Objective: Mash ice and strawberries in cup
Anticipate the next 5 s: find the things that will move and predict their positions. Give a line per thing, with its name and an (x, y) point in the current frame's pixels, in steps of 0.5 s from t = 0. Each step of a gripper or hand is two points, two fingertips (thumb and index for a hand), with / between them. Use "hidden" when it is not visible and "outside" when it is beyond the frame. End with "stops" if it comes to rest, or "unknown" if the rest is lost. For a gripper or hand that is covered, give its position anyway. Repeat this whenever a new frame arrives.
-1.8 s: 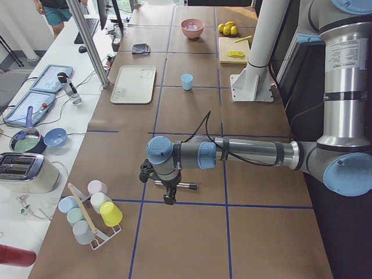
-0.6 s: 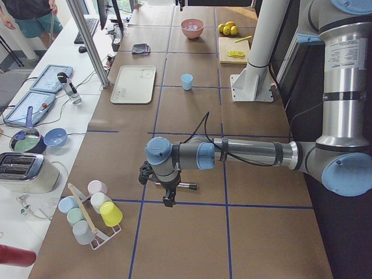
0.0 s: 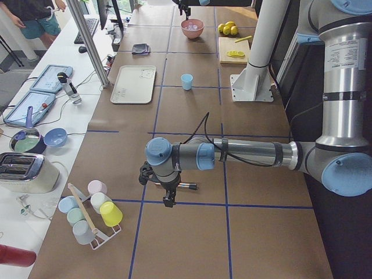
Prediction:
hand on the left: (24, 24)/(24, 28) (22, 26)/(21, 29) (29, 39)/(27, 42) (35, 43)/(32, 47) outside outside outside outside outside outside outside
hand on the right: (60, 8)/(63, 11) (67, 12)/(70, 16) (56, 10)/(58, 14) outside outside outside outside outside outside outside outside
robot's right gripper: (186, 20)/(181, 16) (189, 26)/(184, 21) (192, 27)/(187, 23) (192, 28)/(187, 24) (191, 28)/(189, 26) (189, 26)/(187, 25) (181, 23)/(179, 21) (176, 32)/(174, 30) (182, 52)/(181, 50) (186, 72)/(186, 69) (188, 76)/(187, 73)

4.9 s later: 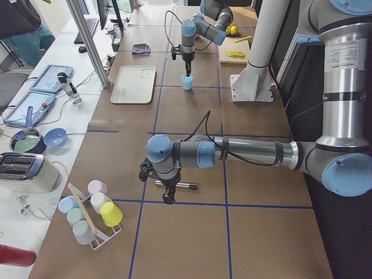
robot's right gripper: (188, 75)/(187, 72) (188, 77)/(187, 69) (182, 66)/(180, 58) (186, 45)/(182, 38) (188, 30)/(182, 25) (193, 25)/(187, 21) (198, 26)/(191, 22) (199, 27)/(192, 23) stops

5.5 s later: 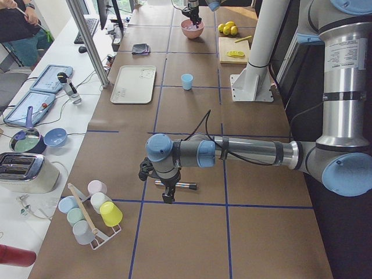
hand on the left: (15, 4)/(16, 8) (15, 35)/(13, 40) (16, 43)/(13, 48) (17, 46)/(14, 51) (16, 45)/(14, 50) (19, 43)/(17, 48) (25, 40)/(23, 45) (31, 37)/(29, 42) (31, 43)/(30, 48) (29, 52)/(28, 57) (31, 55)/(29, 59)
hand on the right: (29, 19)/(35, 24) (39, 21)/(44, 24) (40, 18)/(44, 21) (40, 16)/(43, 19) (40, 18)/(43, 21) (43, 19)/(46, 22) (47, 20)/(51, 23) (52, 20)/(56, 23) (51, 21)/(55, 24) (48, 22)/(51, 25) (46, 23)/(50, 26)
robot's right gripper: (197, 28)/(194, 26) (196, 27)/(194, 26) (192, 25)/(190, 23) (186, 23)/(184, 22) (181, 24)/(179, 22) (179, 30)/(177, 29) (178, 38)/(177, 37) (179, 47)/(179, 46) (183, 60)/(183, 58) (185, 71)/(185, 69) (188, 76)/(187, 73)

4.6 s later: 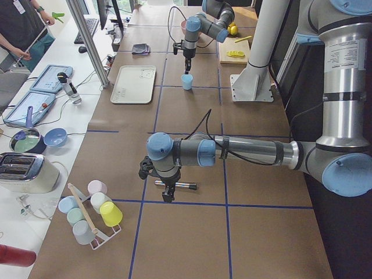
robot's right gripper: (186, 73)/(186, 71) (188, 76)/(188, 74) (188, 77)/(187, 70) (180, 66)/(179, 58) (178, 47)/(175, 40) (180, 29)/(175, 24) (188, 22)/(183, 18) (192, 23)/(187, 18) (193, 25)/(188, 21) (194, 26)/(190, 22) (194, 25)/(192, 23)

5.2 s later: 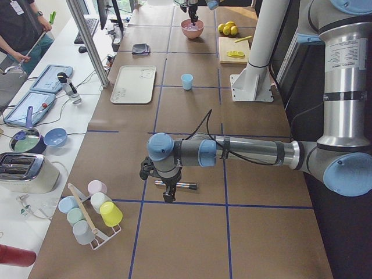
hand on the left: (30, 58)/(26, 62) (29, 59)/(25, 63) outside outside outside outside outside outside outside outside (36, 54)/(34, 59)
hand on the right: (45, 29)/(49, 32) (44, 29)/(48, 32) (45, 28)/(48, 31) (45, 26)/(48, 30) (46, 25)/(49, 29) (46, 24)/(49, 28) (46, 24)/(49, 27) (46, 24)/(49, 27) (47, 23)/(50, 26) (47, 21)/(50, 25) (46, 19)/(50, 22)
robot's left gripper: (173, 199)/(179, 179) (173, 199)/(179, 179) (173, 199)/(179, 179) (173, 198)/(179, 179) (172, 198)/(178, 178) (172, 197)/(178, 178) (172, 198)/(178, 178) (172, 197)/(178, 178) (171, 196)/(177, 177) (166, 192)/(173, 173) (158, 186)/(166, 168)
robot's right gripper: (193, 25)/(192, 23) (192, 23)/(190, 21) (184, 22)/(183, 20) (179, 34)/(178, 33) (182, 49)/(181, 47) (186, 68)/(187, 66) (190, 74)/(190, 71) (191, 75)/(190, 70) (181, 67)/(181, 59) (168, 41)/(166, 34) (170, 18)/(167, 12)

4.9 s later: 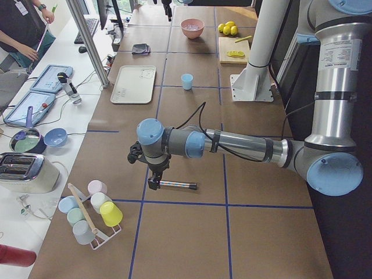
red strawberry: hidden hidden hidden (185, 154) (185, 154) hidden hidden hidden (185, 150) (185, 125) (186, 101)
hand on the left: (37, 53)/(35, 59) (32, 54)/(30, 60) (28, 55)/(25, 61) (21, 55)/(18, 60) (14, 53)/(12, 58) (16, 54)/(14, 60) (17, 55)/(16, 60) (17, 53)/(16, 59) (16, 52)/(15, 58) (12, 52)/(11, 57) (9, 51)/(8, 56)
hand on the right: (47, 20)/(51, 23) (44, 16)/(48, 17) (41, 12)/(46, 10) (43, 15)/(48, 14) (49, 25)/(55, 27) (50, 26)/(55, 29) (50, 27)/(54, 30) (49, 27)/(52, 30) stops
robot's left gripper: (159, 187)/(167, 169) (154, 181)/(164, 164) (154, 174)/(163, 157) (164, 166)/(169, 150) (177, 162)/(180, 147) (184, 158)/(187, 144) (184, 157)/(187, 144) (183, 159)/(186, 146) (184, 156)/(185, 149) (184, 141)/(185, 137) (181, 106)/(182, 102)
robot's right gripper: (169, 23)/(166, 17) (180, 4)/outside (191, 1)/outside stops

